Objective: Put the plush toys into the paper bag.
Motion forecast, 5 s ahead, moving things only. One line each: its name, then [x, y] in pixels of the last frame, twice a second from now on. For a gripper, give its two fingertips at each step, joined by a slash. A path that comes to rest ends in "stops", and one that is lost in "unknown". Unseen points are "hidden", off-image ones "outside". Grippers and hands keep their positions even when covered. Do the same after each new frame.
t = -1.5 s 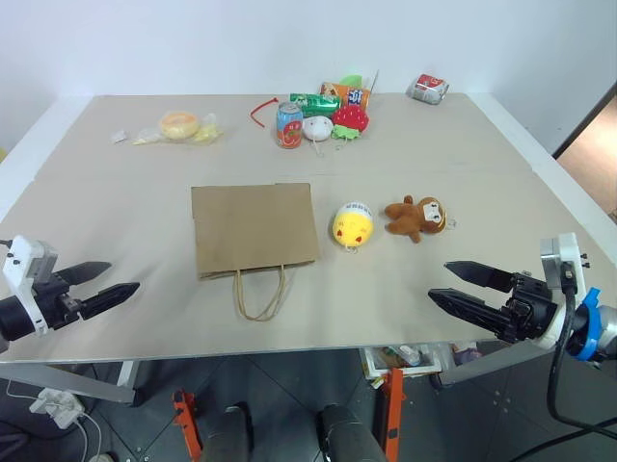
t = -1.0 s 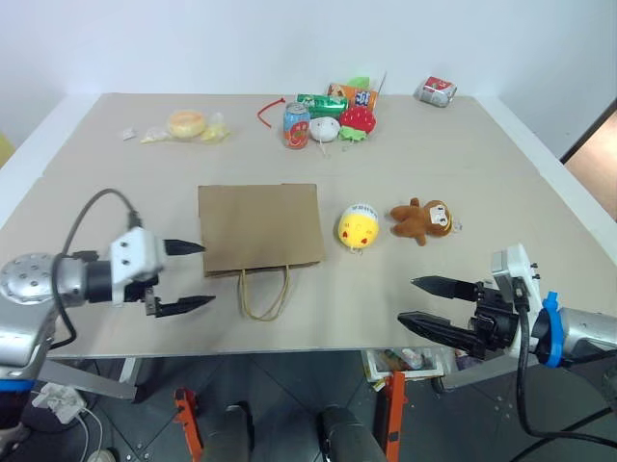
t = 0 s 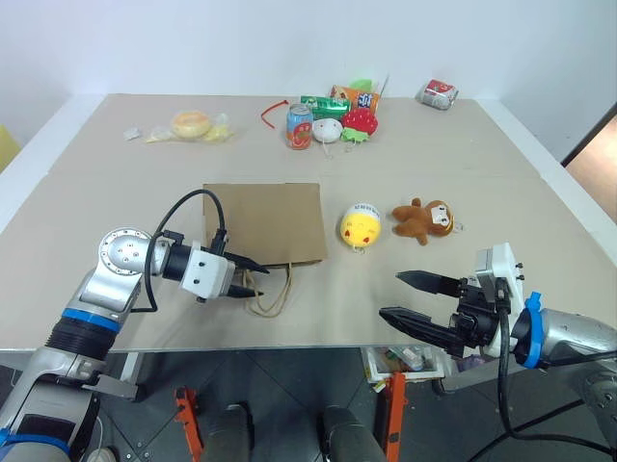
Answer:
brown paper bag: [265, 228] [273, 226] [280, 224] [283, 223] [280, 222] [275, 222] [277, 215] [282, 215] [285, 205] [287, 204] [296, 219]
left gripper: [270, 272]/[264, 294] [284, 249]/[280, 265] [297, 226]/[295, 236] [307, 210]/[306, 216] [307, 199]/[307, 204] [293, 154]/[295, 158] [288, 136]/[290, 141] [291, 129]/[293, 134] [307, 103]/[308, 107] [307, 110]/[308, 115] [306, 135]/[308, 140]
right gripper: [395, 275]/[379, 312] [379, 266]/[368, 291] [363, 257]/[357, 270] [332, 246]/[330, 250] [286, 231]/[284, 237] [273, 217]/[269, 225] [269, 210]/[263, 222] [268, 216]/[262, 225] [268, 218]/[262, 226] [270, 218]/[264, 226] [337, 207]/[334, 212]

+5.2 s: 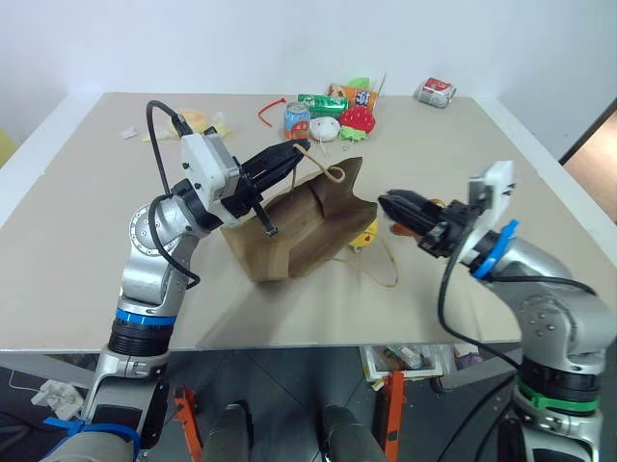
brown monkey plush: [421, 220] [421, 220] [421, 220] [427, 184] [413, 158] [352, 213] [317, 230] [299, 232] [295, 243] stops
left gripper: [307, 142]/[308, 146] [311, 149]/[313, 154] [314, 153]/[316, 158] stops
right gripper: [385, 193]/[378, 199] [413, 202]/[400, 214] [428, 210]/[415, 223] [433, 181]/[426, 191] [419, 160]/[413, 169] [361, 213]/[356, 220] [331, 225]/[318, 240] [330, 211]/[308, 234] [387, 184]/[367, 202] [402, 209]/[379, 222] [369, 220]/[357, 235]

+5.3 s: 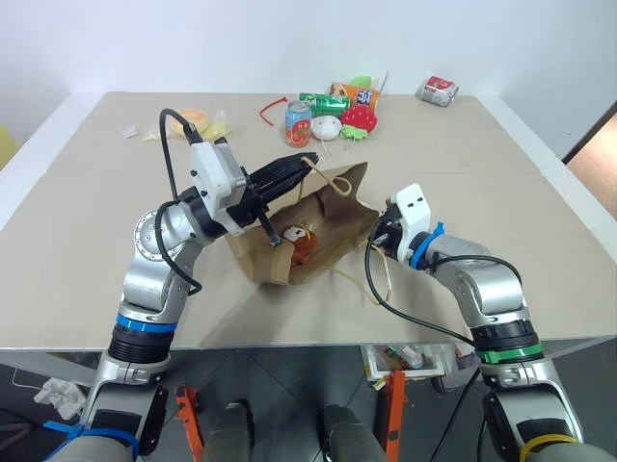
brown paper bag: [301, 227] [301, 228] [301, 228] [302, 228] [303, 227] [304, 229] [306, 232] [306, 232] [311, 220] [320, 214] [319, 217]
yellow and white plush: [360, 223] [425, 169] [404, 185] [368, 227] [329, 220] [323, 237] [326, 244] [326, 244] [322, 232] [312, 221] [299, 218]
left gripper: [315, 155]/[317, 160] [315, 155]/[317, 160] [316, 155]/[318, 160] [316, 155]/[318, 160] [317, 156]/[319, 161] [318, 156]/[320, 161] [317, 153]/[319, 158] [315, 151]/[317, 156] [303, 138]/[306, 143] [292, 130]/[295, 134] [271, 156]/[283, 158]
right gripper: [365, 222]/[361, 232] [431, 167]/[426, 172] [416, 185]/[411, 191] [383, 228]/[377, 235] [343, 217]/[335, 226] [339, 210]/[321, 238] [417, 191]/[393, 216] [385, 267]/[365, 287] [383, 233]/[372, 245] [381, 200]/[378, 204] [384, 195]/[380, 199]

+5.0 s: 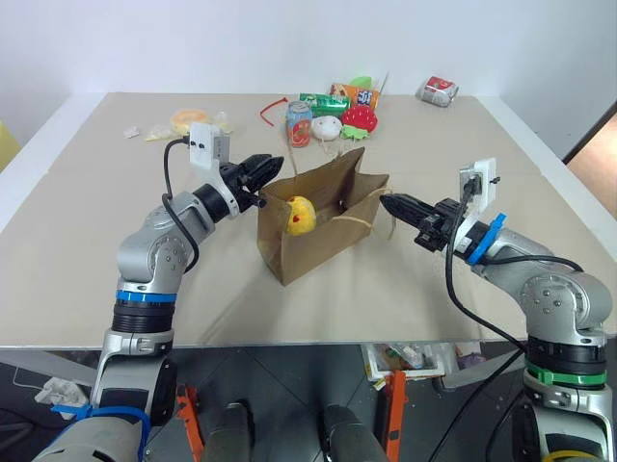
left gripper: [271, 156]/[283, 158] [254, 134]/[282, 130] [231, 178]/[249, 206] [237, 202]/[255, 237] [254, 219]/[269, 258] [259, 209]/[275, 243] [270, 205]/[285, 239] [281, 211]/[297, 249] [286, 219]/[306, 253] [285, 219]/[304, 244] [281, 224]/[285, 228]
right gripper: [384, 195]/[380, 199] [401, 173]/[388, 177] [453, 177]/[440, 181] [391, 229]/[383, 233] [337, 255]/[333, 259] [323, 242]/[319, 247] [317, 233]/[313, 238] [314, 227]/[310, 231] [310, 222]/[307, 227] [310, 222]/[307, 227] [347, 218]/[343, 223]

